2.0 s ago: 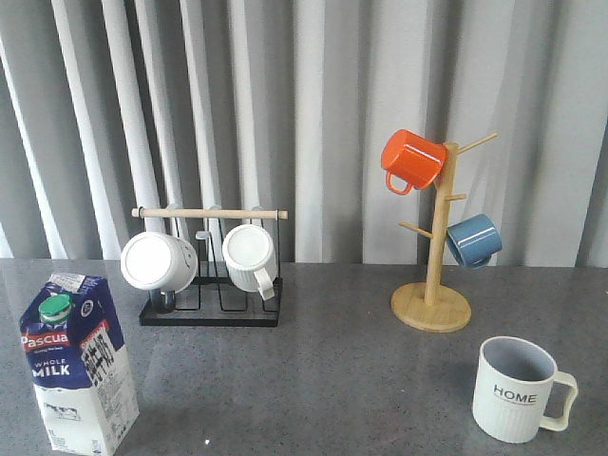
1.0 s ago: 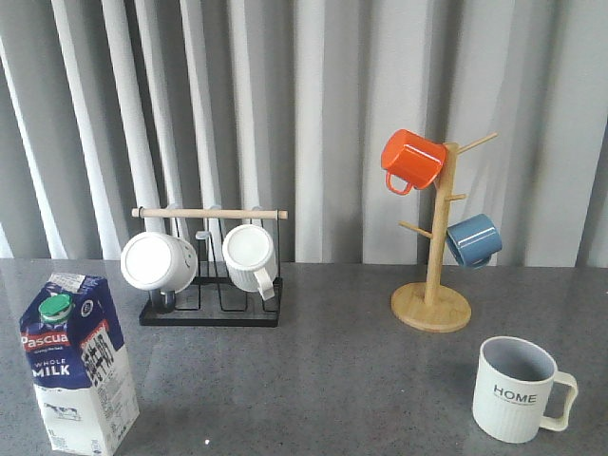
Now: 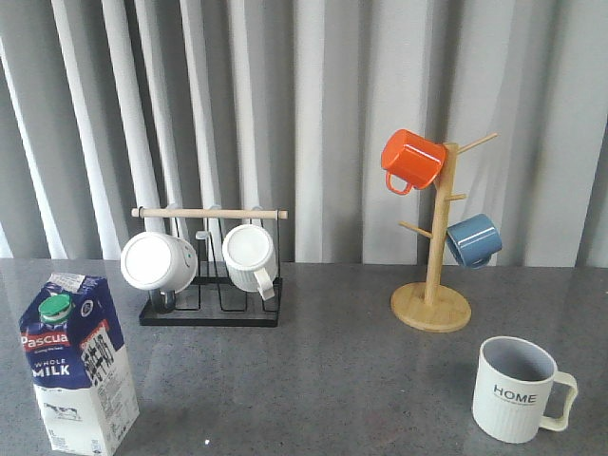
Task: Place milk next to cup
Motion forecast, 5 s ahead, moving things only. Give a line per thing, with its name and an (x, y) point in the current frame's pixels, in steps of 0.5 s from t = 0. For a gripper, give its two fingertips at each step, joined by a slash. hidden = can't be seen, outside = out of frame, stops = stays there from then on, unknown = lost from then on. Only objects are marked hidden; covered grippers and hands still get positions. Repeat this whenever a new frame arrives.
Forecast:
white HOME mug: (520, 390) (520, 390) (520, 390) (521, 389) (529, 386) (537, 384) (522, 307) (383, 384) (393, 408) stops
robot's right gripper: outside outside (591, 387)/outside (581, 422)/outside (556, 434)/(603, 429) (585, 415)/(606, 412) (576, 314)/(577, 314) (429, 375)/(430, 374) (432, 414)/(451, 406) (466, 412)/(506, 399) outside

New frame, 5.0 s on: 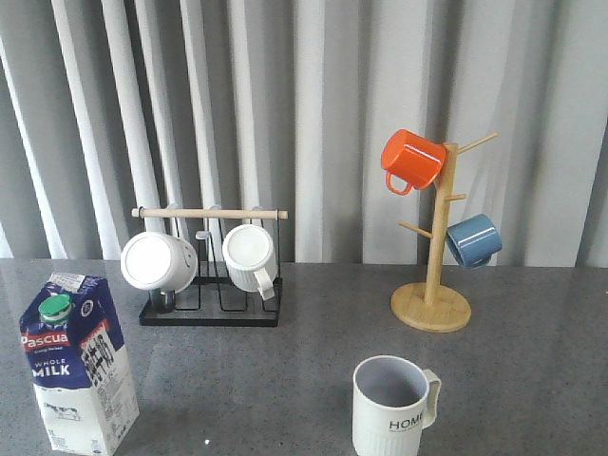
blue and white milk carton: (80, 366) (80, 366) (80, 366) (80, 366) (80, 366) (80, 366) (80, 366) (80, 366) (81, 365) (143, 351) (205, 336)
robot's left gripper: outside outside outside outside outside/(41, 243) (38, 248)/(90, 255) (17, 258)/(73, 264) (22, 281)/(77, 287) (33, 302)/(85, 308) (46, 316)/(76, 320) (128, 265)/(153, 266)

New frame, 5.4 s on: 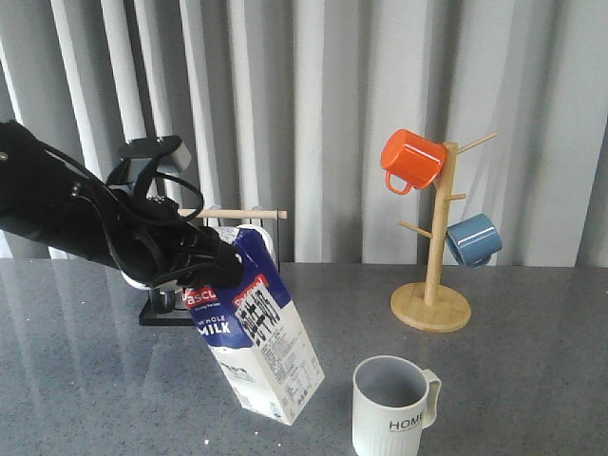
blue and white milk carton: (254, 324) (268, 346) (282, 368) (291, 365) (288, 368) (277, 374) stops
robot's left gripper: (212, 269)/(235, 273) (242, 316)/(265, 320) (250, 316)/(273, 320) (248, 316)/(276, 321) (240, 333)/(279, 343) (230, 314)/(271, 325) (159, 267)/(201, 289) (18, 208)/(25, 212) outside outside outside

